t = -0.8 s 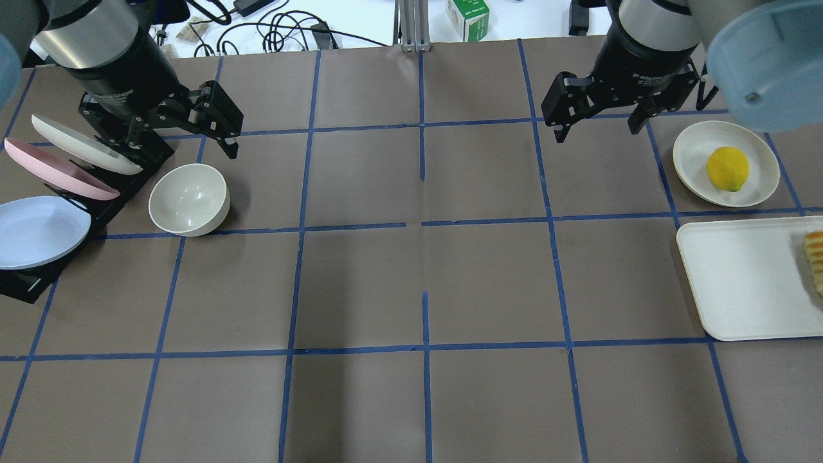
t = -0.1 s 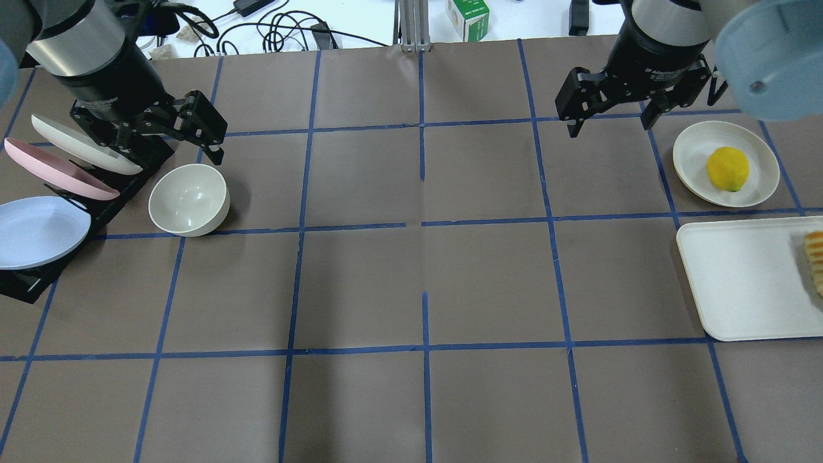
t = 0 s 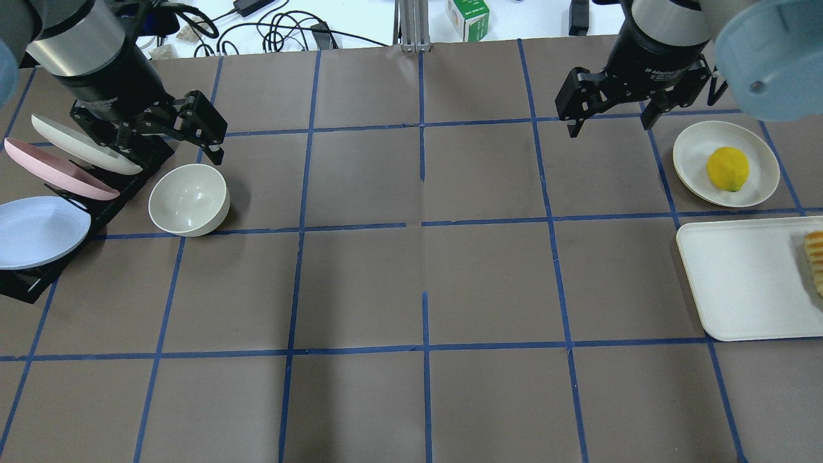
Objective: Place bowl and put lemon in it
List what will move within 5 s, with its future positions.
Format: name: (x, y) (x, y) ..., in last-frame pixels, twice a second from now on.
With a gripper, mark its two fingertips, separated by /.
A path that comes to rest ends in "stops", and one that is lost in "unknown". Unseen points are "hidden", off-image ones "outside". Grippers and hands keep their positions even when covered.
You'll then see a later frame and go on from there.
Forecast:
white bowl: (189, 199) (189, 199) (189, 199) (189, 199) (190, 198) (199, 193) (230, 189) (329, 190) (402, 193) (413, 199) (417, 201)
yellow lemon: (728, 168) (728, 168) (728, 168) (728, 168) (728, 168) (728, 168) (731, 166) (743, 155) (768, 138) (762, 118) (661, 115)
robot's left gripper: (144, 158)/(205, 156) (125, 178)/(173, 174) (130, 205)/(173, 202) (142, 211)/(182, 209) (159, 213)/(175, 212) (165, 208)/(165, 208) (203, 190)/(203, 190) (318, 191)/(318, 191) (369, 204)/(369, 204) (383, 207)/(383, 207) (368, 193)/(387, 190)
robot's right gripper: (595, 123)/(663, 118) (739, 117)/(803, 114) (783, 130)/outside (753, 141)/(804, 135) (724, 161)/(768, 156) (711, 173)/(753, 168) (711, 175)/(742, 172) (714, 173)/(741, 170) (747, 142)/(779, 138) (765, 122)/(805, 116) (628, 115)/(669, 113)

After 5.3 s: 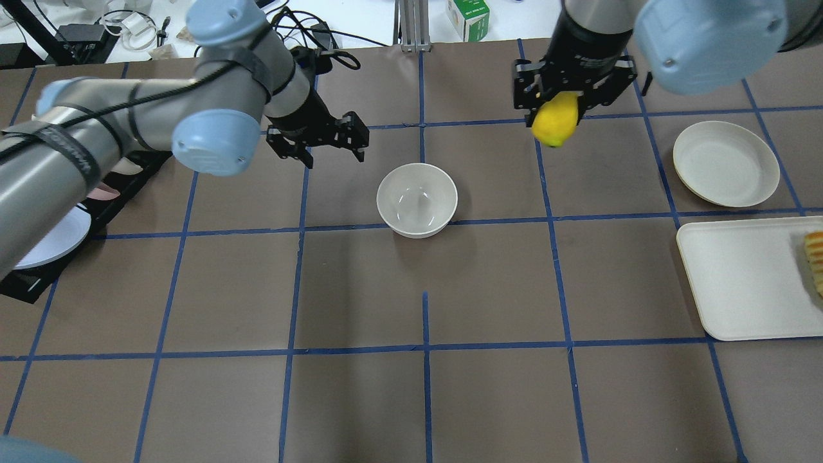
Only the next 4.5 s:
yellow lemon: (556, 120) (457, 143) (418, 166) (418, 182) (418, 199) (415, 208) stops
robot's left gripper: (314, 164)/(358, 158) (209, 149)/(267, 149) (176, 157)/(241, 159) stops
robot's right gripper: (529, 122)/(570, 121) (432, 145)/(471, 144) (400, 174)/(433, 171) (404, 194)/(433, 191) (405, 203)/(434, 200) (396, 190)/(442, 185) (399, 151)/(456, 147) (420, 150)/(486, 147) (512, 111)/(578, 116) (535, 111)/(603, 115)

